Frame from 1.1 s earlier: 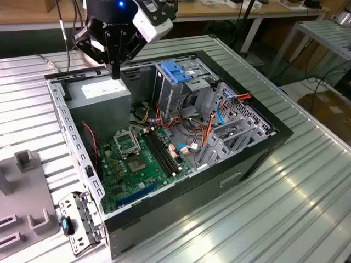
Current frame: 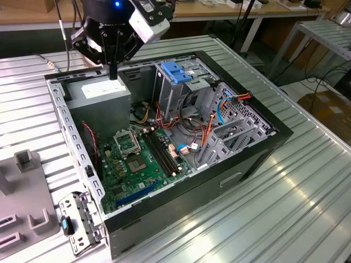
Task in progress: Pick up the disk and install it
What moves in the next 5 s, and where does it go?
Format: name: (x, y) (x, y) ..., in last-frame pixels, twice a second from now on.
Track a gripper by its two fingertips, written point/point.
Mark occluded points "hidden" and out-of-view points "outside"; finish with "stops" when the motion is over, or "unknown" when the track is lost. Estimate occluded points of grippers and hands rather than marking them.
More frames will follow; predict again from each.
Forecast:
gripper: (115, 79)/(114, 79) (113, 79)/(113, 79) (112, 79)/(112, 79) (111, 80)/(110, 80) (109, 80)/(109, 80) (108, 80)/(107, 80) (106, 81)/(106, 81) (105, 81)/(105, 81) (104, 81)/(104, 81) stops

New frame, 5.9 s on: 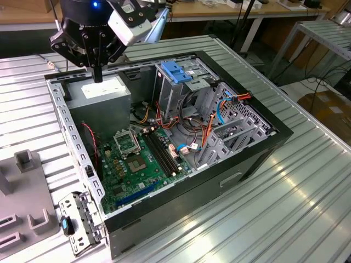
gripper: (100, 82)/(100, 82) (99, 82)/(98, 82) (96, 83)/(96, 83) (93, 83)/(93, 83) (90, 83)/(90, 83) (87, 83)/(86, 83) (84, 82)/(83, 82) (78, 82)/(78, 83) (74, 83)/(74, 83) (71, 83)/(71, 83) (70, 83)/(69, 83)

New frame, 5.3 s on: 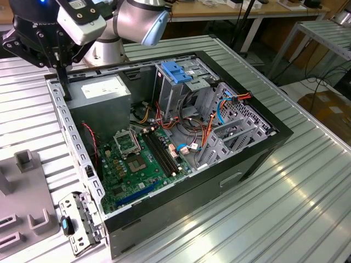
gripper: (67, 83)/(66, 83) (63, 84)/(62, 84) (59, 85)/(58, 85) (56, 85)/(55, 85) (52, 86)/(52, 86) (49, 86)/(49, 86) (46, 87)/(45, 87) (42, 87)/(42, 87) (38, 88)/(38, 88) (35, 88)/(35, 88) (32, 89)/(32, 89)

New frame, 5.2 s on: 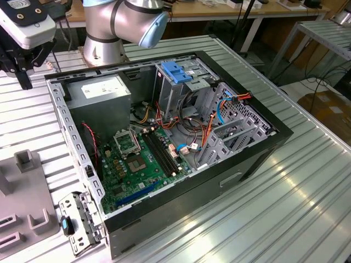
gripper: (31, 89)/(30, 89) (27, 90)/(26, 90) (24, 90)/(23, 90) (20, 91)/(20, 91) (16, 91)/(16, 91) (16, 92)/(15, 92) (16, 92)/(15, 92) (15, 92)/(14, 92) (11, 93)/(10, 93) (6, 94)/(5, 94) (0, 95)/outside

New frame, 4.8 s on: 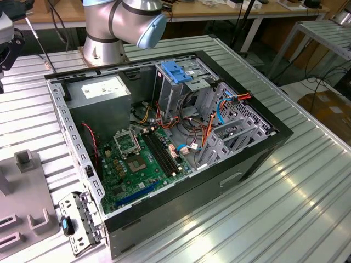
gripper: (3, 94)/(2, 94) outside outside outside outside outside outside outside outside outside outside

